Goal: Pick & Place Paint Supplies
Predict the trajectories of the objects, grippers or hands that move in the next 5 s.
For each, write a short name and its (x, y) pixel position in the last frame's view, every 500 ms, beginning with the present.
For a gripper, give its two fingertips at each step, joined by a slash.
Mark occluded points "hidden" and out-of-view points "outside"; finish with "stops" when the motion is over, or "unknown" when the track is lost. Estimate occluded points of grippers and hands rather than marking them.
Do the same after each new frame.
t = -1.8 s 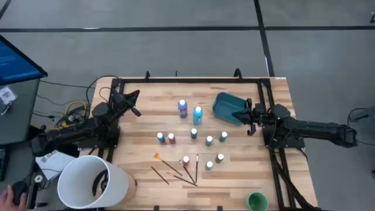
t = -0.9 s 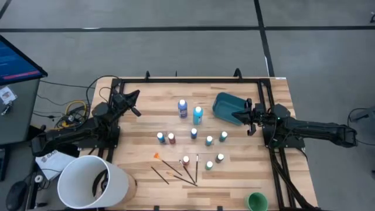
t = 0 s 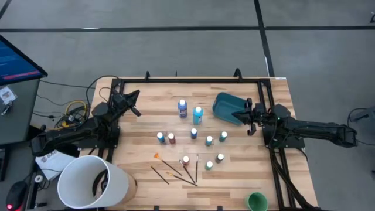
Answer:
right gripper: (232, 113)/(232, 115) (234, 109)/(234, 111) (233, 106)/(232, 109) (233, 116)/(231, 124) (230, 134)/(228, 143) (213, 132)/(213, 140) (208, 117)/(206, 124) (203, 108)/(199, 115) (199, 107)/(196, 114) stops

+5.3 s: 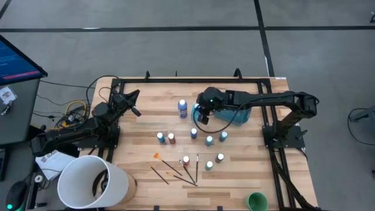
large light blue paint bottle: (196, 113) (213, 96) (219, 95) (223, 98) stops
right gripper: (197, 105)/(195, 110) (216, 89)/(213, 93) (222, 89)/(219, 92) (225, 92)/(222, 95) (227, 93)/(223, 97) (227, 92)/(222, 97) (224, 91)/(219, 98) (208, 98)/(204, 108) (182, 112)/(181, 124) (169, 124)/(170, 136) (167, 128)/(168, 139)

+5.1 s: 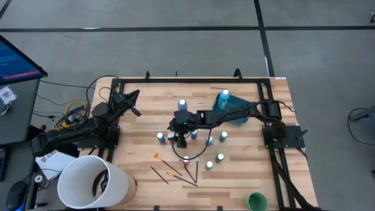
small red paint bottle: (172, 138) (172, 139) (172, 139) (172, 139) (172, 139) (178, 134) (213, 111) (231, 104) stops
right gripper: (167, 129)/(168, 139) (168, 130)/(169, 141) (168, 134)/(170, 144) (169, 135)/(170, 142) (170, 136)/(171, 141) (174, 130)/(175, 135) (210, 106)/(209, 111) (230, 100)/(227, 104) stops

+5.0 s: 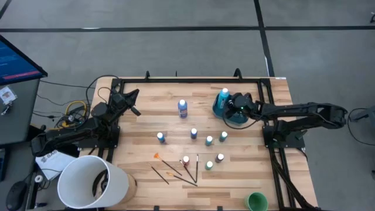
right gripper: (230, 101)/(228, 105) (231, 100)/(227, 107) (231, 99)/(226, 107) (222, 104)/(218, 113) (208, 114)/(206, 123) (195, 124)/(194, 132) (193, 128)/(193, 137) stops

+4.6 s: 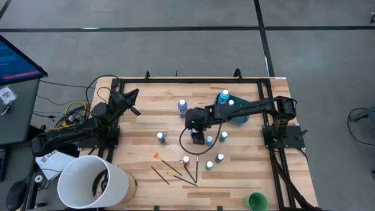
small dark blue paint bottle: (194, 134) (194, 134) (199, 129) (217, 114) (237, 105) stops
right gripper: (193, 129)/(193, 137) (193, 131)/(194, 135) (198, 126)/(199, 130) (217, 110)/(216, 114) (238, 102)/(236, 106) (240, 102)/(237, 106) (239, 103)/(236, 107) (238, 103)/(236, 107) (238, 102)/(235, 107) (238, 101)/(234, 107) (238, 97)/(233, 104)

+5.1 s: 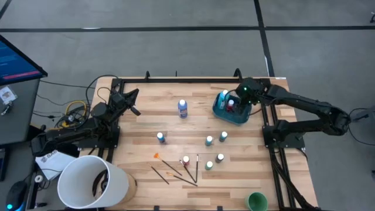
right gripper: (238, 96)/(233, 104) (221, 110)/(218, 118) (210, 125)/(209, 134) (206, 132)/(208, 141) (206, 134)/(208, 142) (206, 134)/(208, 142) stops

